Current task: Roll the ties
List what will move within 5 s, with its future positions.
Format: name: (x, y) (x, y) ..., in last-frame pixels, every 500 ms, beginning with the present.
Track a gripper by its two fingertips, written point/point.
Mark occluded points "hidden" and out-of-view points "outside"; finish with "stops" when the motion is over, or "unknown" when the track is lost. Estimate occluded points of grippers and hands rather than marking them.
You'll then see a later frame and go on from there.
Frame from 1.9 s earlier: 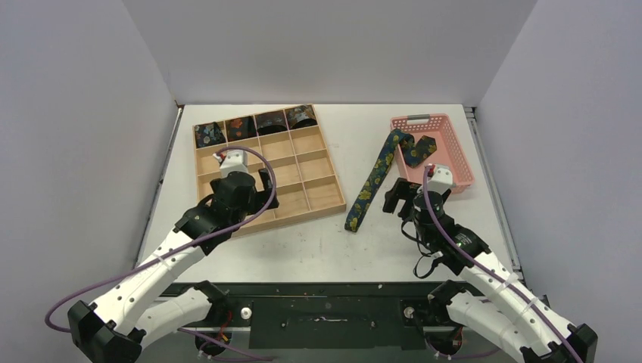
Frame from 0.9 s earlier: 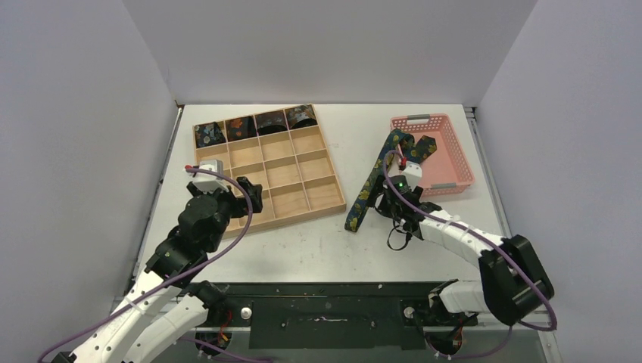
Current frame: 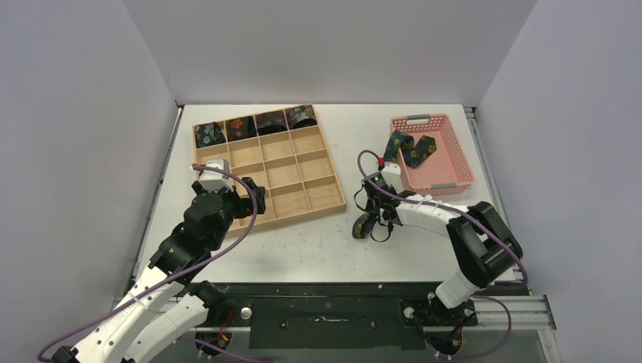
navy tie with yellow flowers: (388, 171) (387, 175) (363, 197) (358, 217) (356, 225) (341, 238) (318, 245) (301, 248) stops
robot's left gripper: (232, 190)/(262, 188) (242, 194)/(271, 193) (287, 194)/(302, 206) (333, 212)/(341, 232) (338, 218)/(344, 238) (319, 228)/(319, 228) (253, 217)/(254, 217) (226, 226)/(226, 226) (215, 230)/(215, 230) stops
robot's right gripper: (371, 205)/(372, 205) (366, 156)/(367, 156) (353, 167)/(354, 166) (344, 178)/(345, 178) (329, 194)/(330, 194) (321, 189)/(342, 188) (358, 240)/(379, 239) (336, 245)/(352, 241) (346, 228)/(347, 228) (338, 231)/(364, 220) (348, 238)/(349, 238)

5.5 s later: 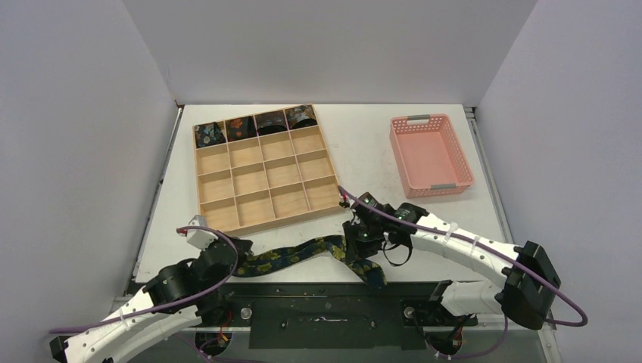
navy tie with yellow flowers: (305, 250) (323, 241) (326, 239) (317, 241) (318, 238) (316, 238) (315, 239) (315, 239) (315, 239) (318, 238) (324, 222)
robot's left gripper: (249, 243)/(249, 243) (254, 250)/(254, 250) (236, 243)/(247, 227) (215, 240)/(228, 225) (242, 243)/(254, 235) (254, 235)/(267, 228) (287, 214)/(313, 226) (345, 211)/(350, 238) (363, 205)/(363, 225) (359, 230)/(359, 230) (349, 197)/(349, 197)
robot's right gripper: (348, 260)/(348, 260) (383, 241)/(391, 243) (369, 220)/(394, 220) (366, 230)/(375, 230) (373, 219)/(392, 222) (368, 215)/(396, 214) (368, 193)/(397, 196) (391, 206)/(418, 212) (394, 212)/(419, 218) (403, 205)/(428, 212) (393, 193)/(415, 189)

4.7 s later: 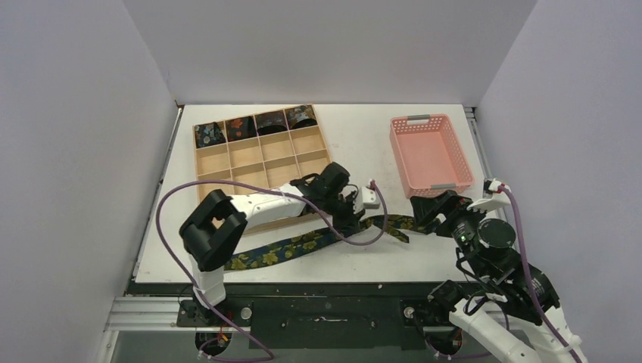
navy tie with yellow flowers: (319, 238) (329, 209) (325, 230) (326, 239) (329, 240) (334, 239) (346, 224) (359, 209) (385, 199) (416, 189) (416, 185)
robot's left gripper: (359, 229)/(359, 229) (346, 188)/(346, 188) (347, 200)/(347, 200) (343, 206)/(343, 206) (353, 211)/(353, 211) (355, 226)/(355, 226) (355, 226)/(355, 226) (354, 217)/(343, 244) (300, 193)/(306, 218) (304, 231)/(321, 236) (336, 240)/(358, 242)
robot's right gripper: (413, 197)/(437, 203) (367, 205)/(383, 197) (353, 201)/(360, 204) (355, 194)/(354, 203) (343, 188)/(340, 202) (346, 188)/(342, 194) (358, 182)/(352, 187) (363, 169)/(363, 169) (440, 122)/(440, 122) (428, 138)/(429, 139) (414, 132)/(414, 133)

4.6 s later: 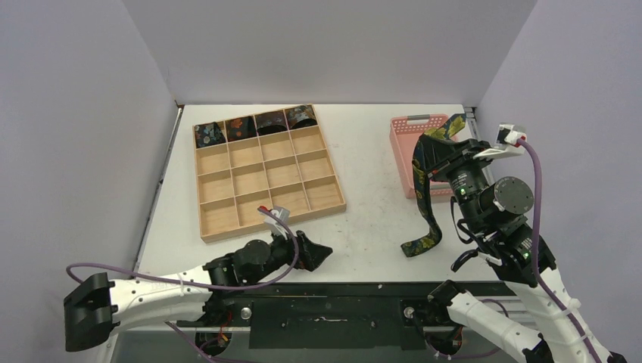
navy tie with yellow flowers: (424, 187) (412, 185) (415, 188) (418, 190) (417, 195) (387, 229) (378, 226) (369, 237) (361, 242) (363, 242) (367, 241)
robot's left gripper: (311, 241)/(330, 247) (358, 239)/(379, 239) (374, 253)/(390, 247) (387, 254)/(398, 250) (381, 254)/(381, 254) (308, 249)/(308, 249) (276, 236)/(276, 236) (256, 257)/(256, 257) (265, 250)/(265, 250) stops
robot's right gripper: (423, 136)/(424, 136) (417, 137)/(418, 137) (419, 144)/(420, 144) (423, 146)/(423, 146) (423, 149)/(423, 149) (422, 191)/(422, 191) (459, 182)/(460, 183) (436, 225)/(437, 225) (438, 216)/(438, 216) (439, 219)/(440, 220) (431, 209)/(447, 230)

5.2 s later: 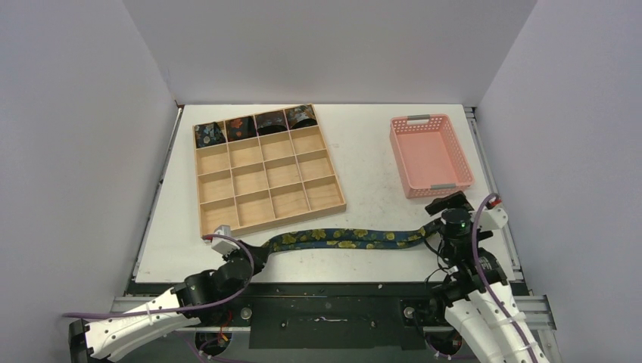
robot's left gripper: (266, 249)/(266, 249) (265, 251)/(265, 251) (253, 256)/(263, 250) (256, 248)/(264, 245) (258, 248)/(259, 248) (256, 247)/(257, 246) (254, 242)/(264, 235) (252, 248)/(263, 241) (254, 252)/(265, 245) stops
robot's right gripper: (436, 201)/(453, 223) (422, 200)/(435, 214) (367, 218)/(375, 220) (378, 241)/(384, 243) (365, 234)/(373, 235) (363, 242)/(371, 243) (319, 231)/(334, 226) (316, 239)/(323, 236) (313, 245)/(322, 241) (318, 244)/(318, 244) (317, 251)/(318, 251)

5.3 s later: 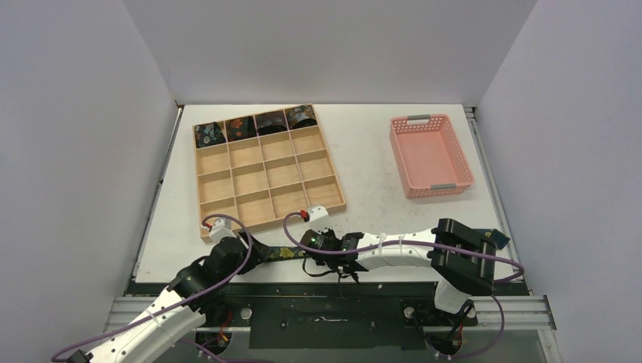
navy tie with yellow flowers: (375, 244) (377, 244) (377, 244) (378, 244) (388, 242) (398, 241) (402, 242) stops
robot's left gripper: (255, 257)/(266, 250) (264, 249)/(265, 248) (268, 250)/(268, 250) (264, 253)/(264, 253) (273, 251)/(273, 251) (285, 251)/(285, 251) (292, 252)/(292, 252) (279, 250)/(281, 249) (269, 255)/(282, 249) (272, 252)/(281, 248) (284, 252)/(286, 251)
robot's right gripper: (317, 250)/(319, 249) (329, 238)/(344, 234) (342, 241)/(352, 239) (354, 234)/(366, 234) (384, 231)/(396, 237) (401, 222)/(417, 232) (348, 232)/(363, 232) (318, 245)/(321, 245) stops

